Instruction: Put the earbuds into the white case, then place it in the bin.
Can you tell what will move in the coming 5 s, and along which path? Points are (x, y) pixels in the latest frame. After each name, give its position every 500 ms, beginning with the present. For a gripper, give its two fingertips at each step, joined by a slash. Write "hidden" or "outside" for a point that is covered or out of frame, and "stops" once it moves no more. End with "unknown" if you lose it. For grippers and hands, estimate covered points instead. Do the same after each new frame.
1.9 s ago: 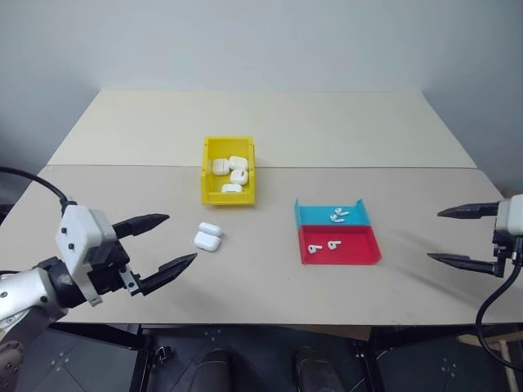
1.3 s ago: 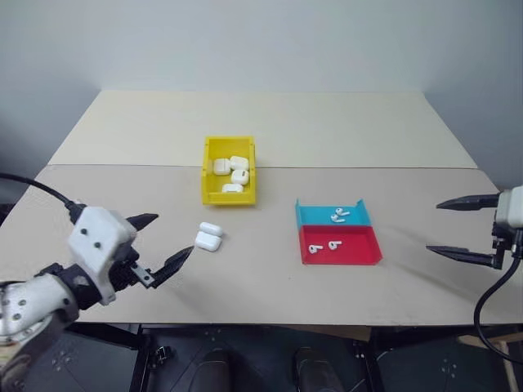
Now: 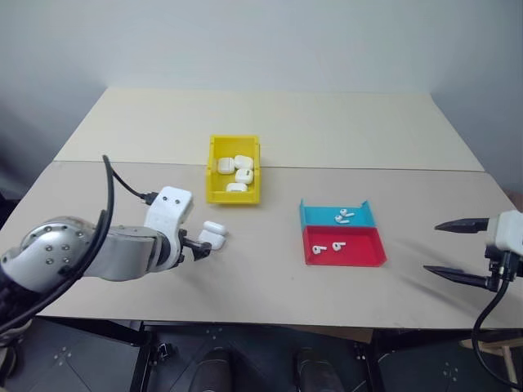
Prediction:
white earbud charging case: (210, 237) (210, 237) (210, 237) (210, 237) (210, 237) (211, 236) (213, 228) (220, 214) (236, 238) (249, 261) (252, 265)
left gripper: (185, 234)/(209, 249) (195, 231)/(219, 245) (198, 233)/(223, 244) (197, 236)/(222, 246) (197, 238)/(221, 247) (198, 239)/(220, 247) (199, 234)/(221, 241) (209, 217)/(232, 229) (228, 231)/(252, 253) (243, 245)/(268, 277) (246, 249)/(271, 280)
right gripper: (434, 228)/(422, 266) (433, 233)/(420, 271) (434, 238)/(420, 276) (434, 242)/(420, 278) (433, 245)/(419, 281) (433, 243)/(417, 280) (433, 239)/(417, 275) (419, 230)/(410, 267) (382, 227)/(385, 262) (350, 227)/(362, 258) (339, 233)/(347, 256)

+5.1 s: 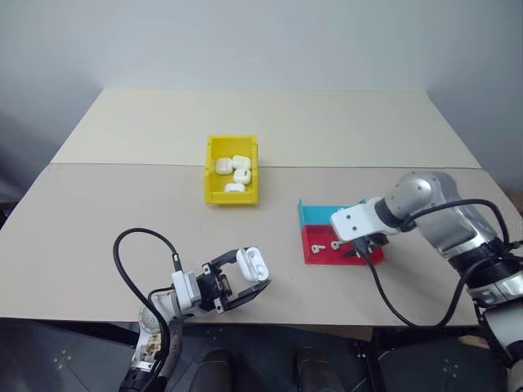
white earbud charging case: (253, 265) (253, 265) (253, 262) (253, 259) (253, 253) (252, 245) (258, 241) (258, 241) (260, 243) stops
white earbud: (335, 245) (335, 245) (335, 245) (335, 245) (330, 219) (324, 183) (281, 205) (266, 220) (264, 222) (264, 227) (266, 230)
left gripper: (247, 249)/(271, 280) (248, 250)/(272, 280) (247, 248)/(272, 277) (247, 245)/(271, 274) (249, 238)/(271, 271) (252, 230)/(269, 267) (256, 224)/(274, 265) (256, 224)/(274, 265) (258, 226)/(275, 266) stops
right gripper: (337, 234)/(344, 256) (335, 238)/(338, 255) (335, 239)/(337, 252) (335, 241)/(336, 249) (329, 213)/(328, 224) (320, 176)/(317, 191) (277, 196)/(274, 212) (263, 212)/(260, 228) (261, 214)/(258, 230) (260, 218)/(259, 235) (262, 219)/(260, 238)

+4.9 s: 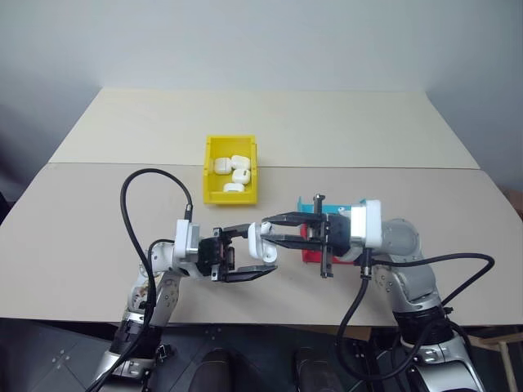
white earbud charging case: (262, 243) (263, 245) (282, 221) (289, 230) (288, 242) (285, 247) stops
white earbud: (266, 229) (268, 235) (286, 210) (293, 219) (291, 231) (287, 236) stops
left gripper: (260, 226)/(278, 267) (261, 228)/(279, 269) (278, 204)/(296, 245) (285, 213)/(302, 254) (284, 224)/(300, 266) (280, 229)/(297, 270) stops
right gripper: (261, 220)/(260, 236) (264, 216)/(263, 246) (323, 180)/(317, 212) (341, 172)/(337, 198) (336, 189)/(339, 210) (340, 197)/(343, 213) (338, 201)/(340, 214) (336, 202)/(338, 214) stops

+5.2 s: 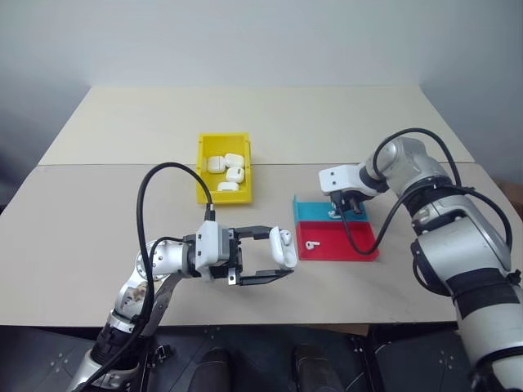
white earbud charging case: (283, 247) (292, 237) (297, 229) (297, 227) (296, 225) (298, 223) (304, 220) stops
white earbud: (285, 237) (294, 226) (299, 217) (298, 215) (297, 213) (300, 211) (306, 210) stops
white earbud: (337, 207) (347, 182) (353, 165) (352, 162) (352, 159) (354, 164) (354, 181) (325, 207) (314, 220) (312, 223) (313, 225)
left gripper: (278, 229)/(294, 270) (285, 220)/(304, 261) (289, 211)/(311, 253) (289, 210)/(310, 251) (287, 209)/(309, 249) (290, 207)/(312, 247) (297, 206)/(318, 246) stops
right gripper: (334, 204)/(336, 212) (345, 179)/(344, 187) (351, 161)/(347, 170) (349, 157)/(345, 168) (349, 153)/(345, 165) (352, 157)/(347, 171) (351, 172)/(347, 188) (323, 200)/(319, 213) (312, 213)/(309, 226) stops

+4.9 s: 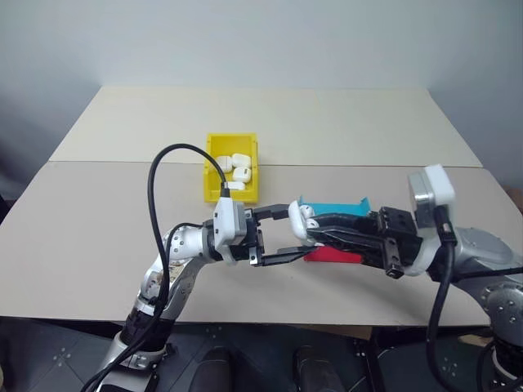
white earbud charging case: (304, 222) (311, 218) (319, 214) (317, 218) (313, 223) (311, 213) (236, 133) (230, 143) hidden (223, 174) (223, 174)
white earbud: (311, 225) (318, 224) (325, 222) hidden hidden hidden hidden hidden hidden hidden hidden
left gripper: (297, 208)/(319, 247) (304, 204)/(324, 242) (311, 199)/(328, 236) (311, 203)/(326, 240) (309, 208)/(322, 246) (304, 197)/(319, 234) (224, 132)/(250, 141) (214, 142)/(249, 146) (217, 158)/(256, 172) (221, 205)/(240, 240) (205, 229)/(219, 270)
right gripper: (310, 218)/(306, 231) (308, 209)/(306, 218) (307, 199)/(306, 204) (305, 210)/(304, 215) (311, 219)/(311, 224) (336, 193)/(335, 198) (353, 173)/(352, 178) (351, 179)/(350, 183) (367, 198)/(367, 202) (405, 228)/(404, 232) (426, 238)/(425, 242)

